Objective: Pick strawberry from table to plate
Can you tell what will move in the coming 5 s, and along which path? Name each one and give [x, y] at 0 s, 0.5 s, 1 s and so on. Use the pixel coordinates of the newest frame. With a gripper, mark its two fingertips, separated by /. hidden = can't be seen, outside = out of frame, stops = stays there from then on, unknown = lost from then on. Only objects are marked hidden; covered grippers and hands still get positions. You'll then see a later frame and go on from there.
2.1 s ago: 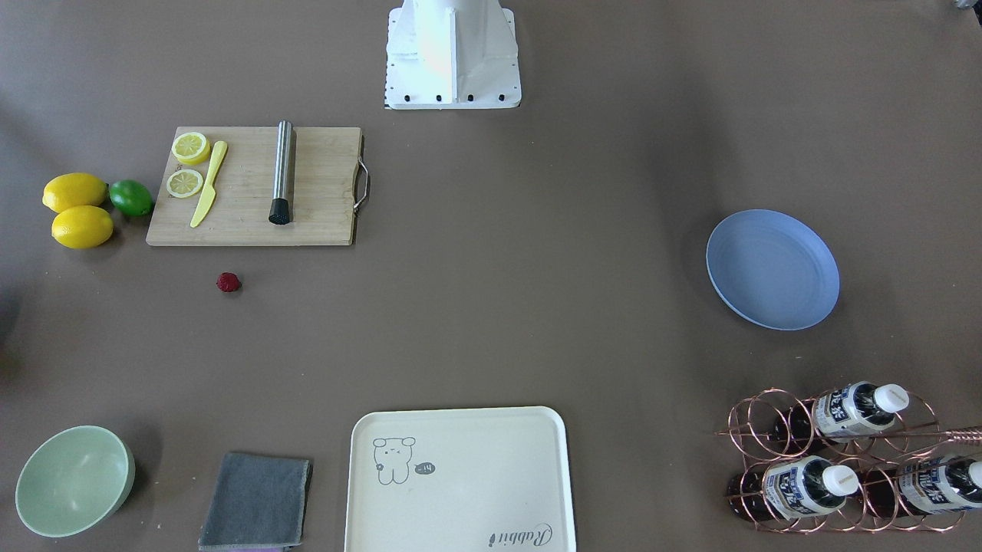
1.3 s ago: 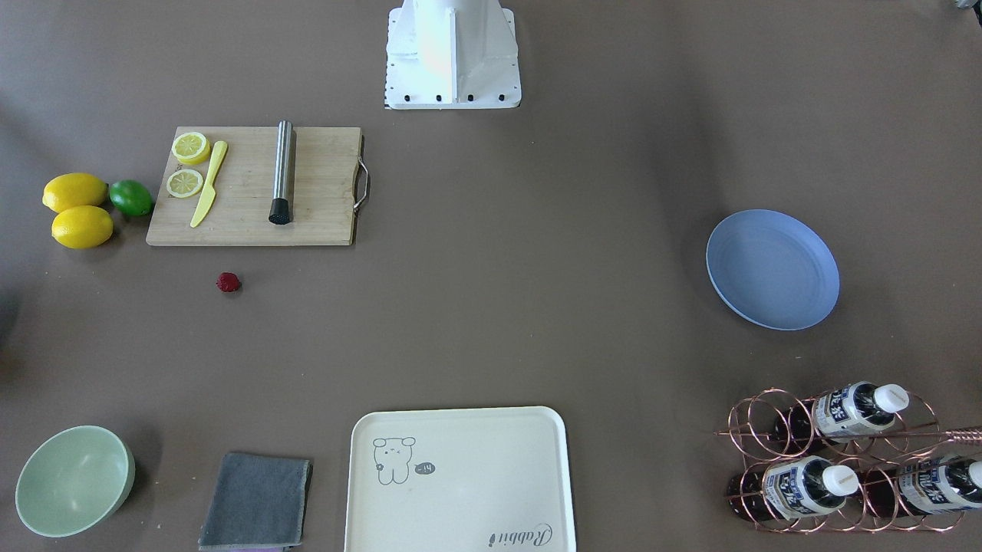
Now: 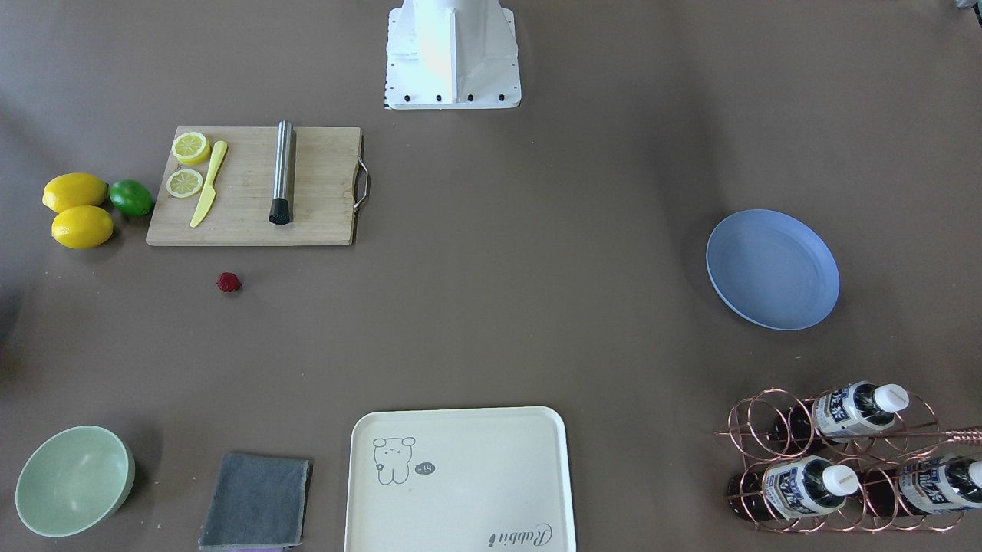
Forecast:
blue plate: [772, 270] [772, 270] [772, 270] [772, 270] [772, 270] [772, 270] [772, 270] [748, 267] [708, 261] [669, 256] [589, 250]
robot's left gripper: outside outside outside outside [964, 235]/[913, 233] [890, 263]/[846, 258] [858, 267]/[820, 261] [826, 266]/[816, 265] [799, 258]/[798, 257] [735, 250]/[733, 249] [640, 239]/[638, 239]
robot's right gripper: outside outside outside [51, 219]/outside [60, 221]/outside outside outside outside [66, 230]/[0, 248] [173, 245]/[109, 259] [224, 281]/[166, 294]

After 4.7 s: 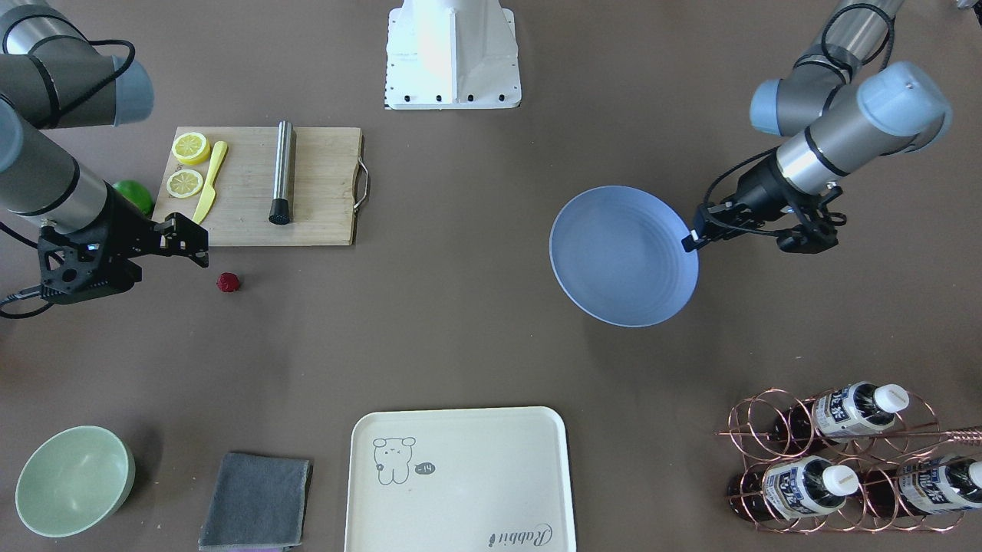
blue plate: [623, 256] [561, 245] [499, 234] [481, 232] [477, 232] stops
red strawberry: [229, 282] [229, 282] [229, 282] [239, 277] [254, 270] [268, 263] [320, 251] [387, 238] [454, 225] [462, 226] [465, 229]
robot's left gripper: [688, 248]/[686, 248] [609, 230]/[607, 230] [553, 218]/[551, 218] [541, 216]/[539, 216] [533, 218]/[532, 218] [533, 217]/[528, 218] [570, 224]/[529, 229] [649, 242]/[596, 245] [669, 247]/[616, 250] stops
robot's right gripper: [203, 262]/[142, 275] [234, 286]/[177, 298] [248, 285]/[193, 295] [254, 282]/[206, 291] [251, 282]/[232, 285] [281, 263]/[262, 267] [360, 240]/[341, 243] [439, 218]/[420, 220] [469, 227]/[451, 228] [477, 232]/[460, 233] [484, 238]/[458, 240]

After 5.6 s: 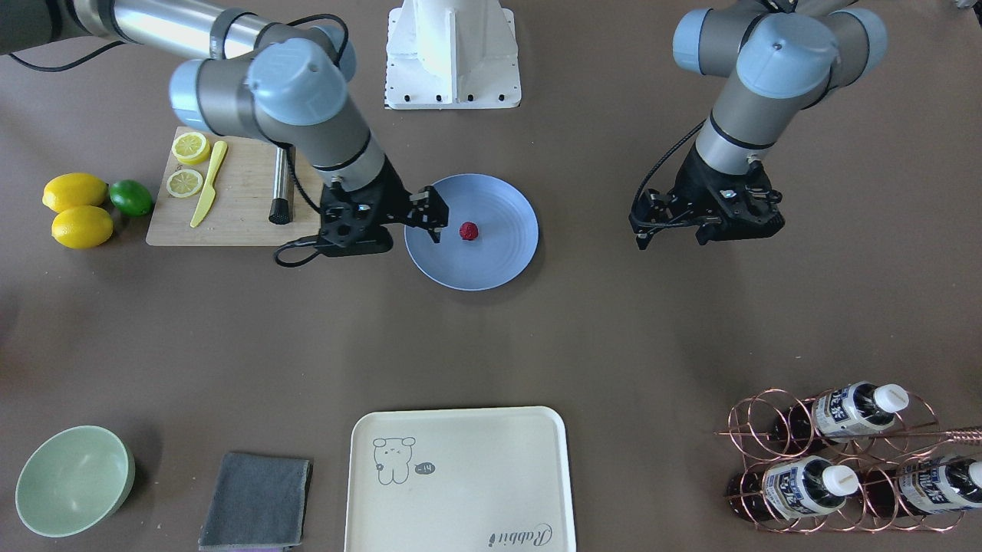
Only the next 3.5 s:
robot's left gripper: [696, 243]/[641, 246] [806, 238]/[746, 238] [933, 230]/[868, 223] outside/[955, 200] outside outside outside outside
robot's right gripper: [437, 241]/[381, 246] [225, 245]/[162, 258] outside outside outside stops

